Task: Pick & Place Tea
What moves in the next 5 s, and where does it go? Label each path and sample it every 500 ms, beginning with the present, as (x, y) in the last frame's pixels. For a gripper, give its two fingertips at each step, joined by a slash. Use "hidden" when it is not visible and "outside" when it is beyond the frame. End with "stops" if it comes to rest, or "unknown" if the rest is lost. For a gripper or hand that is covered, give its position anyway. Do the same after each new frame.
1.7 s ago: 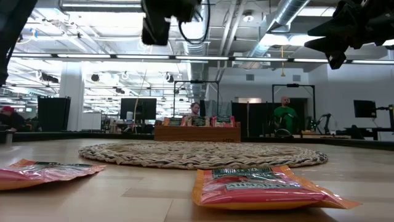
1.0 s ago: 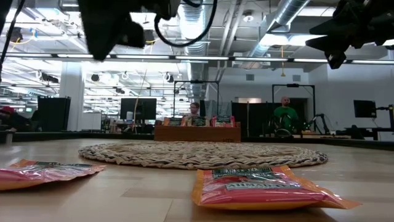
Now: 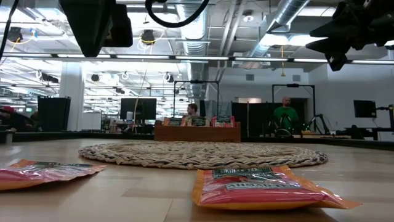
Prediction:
pink and orange tea packet: (42, 173) (42, 173) (42, 173) (42, 173) (42, 173) (40, 172) (37, 171) (29, 172) (25, 171) (26, 153) (46, 113)
robot's left gripper: (91, 55)/(88, 48) (86, 62)/(76, 46) (106, 71)/(99, 43) (72, 121)/(47, 107) (65, 150)/(31, 153) (53, 177)/(14, 185) (42, 183)/(22, 187) (34, 169)/(32, 169) (36, 166)/(36, 166) (44, 121)/(44, 121) (49, 81)/(49, 81)

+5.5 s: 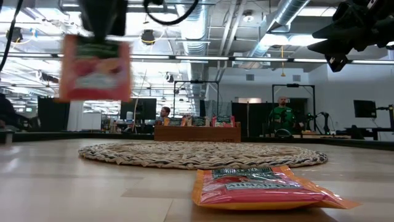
pink and orange tea packet: (95, 68) (140, 148) (140, 148) (140, 148) (140, 148) (140, 148) (140, 148) (139, 147) (141, 143) (145, 136) (149, 129)
robot's left gripper: (100, 43)/(100, 43) (149, 45)/(149, 45) (152, 55)/(152, 55) (152, 61)/(157, 54) (120, 109)/(130, 107) (122, 129)/(133, 126) (128, 144)/(140, 142) (130, 151)/(138, 149) (134, 150)/(136, 150) (136, 145)/(136, 145) (142, 126)/(142, 126)

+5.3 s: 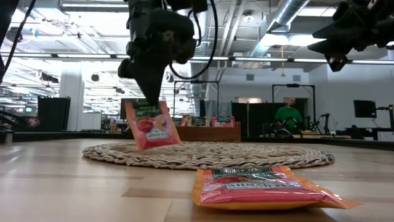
pink and orange tea packet: (152, 125) (159, 109) (165, 93) (166, 97) (165, 105) (171, 103) (175, 108) (175, 114) stops
robot's left gripper: (153, 106)/(153, 106) (163, 82)/(163, 82) (169, 75)/(169, 75) (165, 83)/(165, 83) (167, 99)/(167, 99) (176, 95)/(176, 95) (183, 94)/(183, 94) (182, 106)/(182, 106) (183, 106)/(183, 106) stops

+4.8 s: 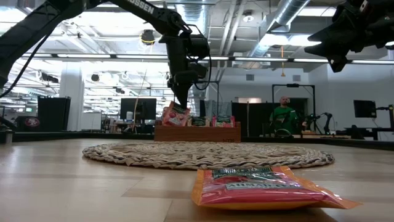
pink and orange tea packet: (176, 116) (176, 116) (176, 116) (175, 116) (174, 124) (174, 129) stops
robot's left gripper: (184, 108)/(184, 108) (184, 108)/(184, 108) (184, 108)/(184, 108) (185, 108)/(185, 108) (185, 108)/(185, 108) (181, 103)/(183, 104) (188, 46)/(190, 40) (202, 27)/(204, 15) (204, 69)/(207, 52) (265, 83)/(295, 41) (249, 134)/(279, 117)

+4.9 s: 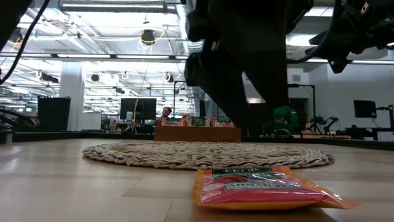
pink and orange tea packet: (260, 187) (260, 187) (259, 187) (257, 185) (262, 183) (275, 184) (307, 189) (310, 189) (285, 121) (240, 99) (196, 78)
robot's left gripper: (249, 126)/(280, 105) (251, 143)/(276, 132) (237, 173)/(260, 177) (238, 186)/(257, 195) (235, 191)/(254, 201) (252, 176)/(265, 179) (267, 168)/(271, 168) (270, 165)/(270, 165) (270, 77)/(270, 77) (240, 31)/(240, 31) (195, 62)/(195, 62)

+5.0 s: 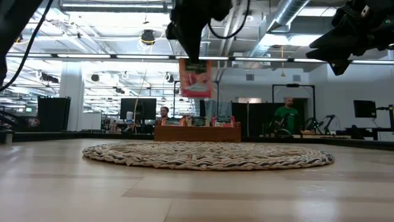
pink and orange tea packet: (196, 78) (180, 84) (177, 89) (175, 102) (173, 115) (173, 119) (172, 121) (172, 121) (172, 121) (173, 124) (173, 127)
robot's left gripper: (195, 62)/(195, 62) (180, 73)/(180, 73) (177, 78)/(177, 78) (171, 96)/(171, 96) (171, 106)/(171, 106) (170, 108)/(170, 108) (170, 111)/(170, 111) (171, 110)/(171, 110) (172, 110)/(172, 110) (170, 109)/(169, 110) (167, 51)/(168, 46)

